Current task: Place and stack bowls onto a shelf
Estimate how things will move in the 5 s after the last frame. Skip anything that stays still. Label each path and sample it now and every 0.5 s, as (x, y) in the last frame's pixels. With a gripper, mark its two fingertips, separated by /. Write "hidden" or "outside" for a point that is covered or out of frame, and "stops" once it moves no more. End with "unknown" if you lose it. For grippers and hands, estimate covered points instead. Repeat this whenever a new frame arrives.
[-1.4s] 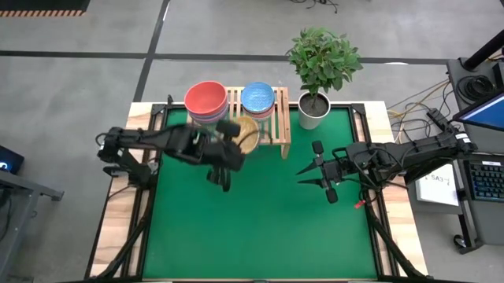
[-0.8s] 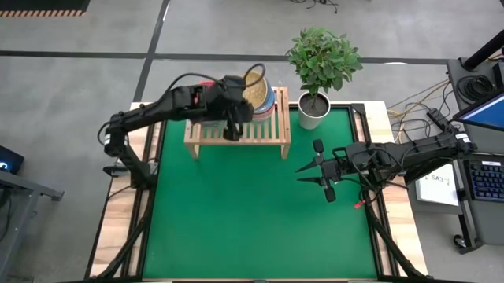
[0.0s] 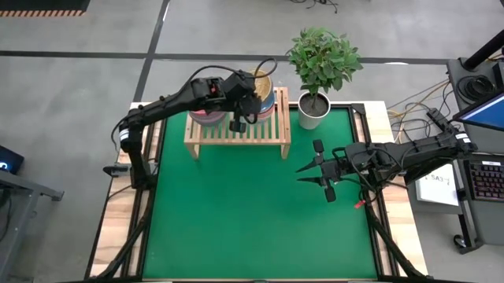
robot's left gripper: (254, 103)/(254, 104) (251, 108)/(251, 109) (252, 106)/(252, 108) (253, 104)/(253, 109) (245, 100)/(245, 108) (232, 137)/(231, 142) (207, 166)/(206, 171) (190, 163)/(189, 167) (192, 166)/(191, 170) (199, 170)/(199, 174) (200, 169)/(200, 173)
robot's right gripper: (297, 179)/(295, 173) (297, 179)/(295, 173) (297, 179)/(295, 173) (297, 179)/(295, 173) (297, 180)/(296, 174) (304, 179)/(303, 173) (314, 177)/(312, 171) (317, 177)/(316, 171) (324, 177)/(323, 172) (322, 177)/(322, 174) (320, 170)/(319, 167)

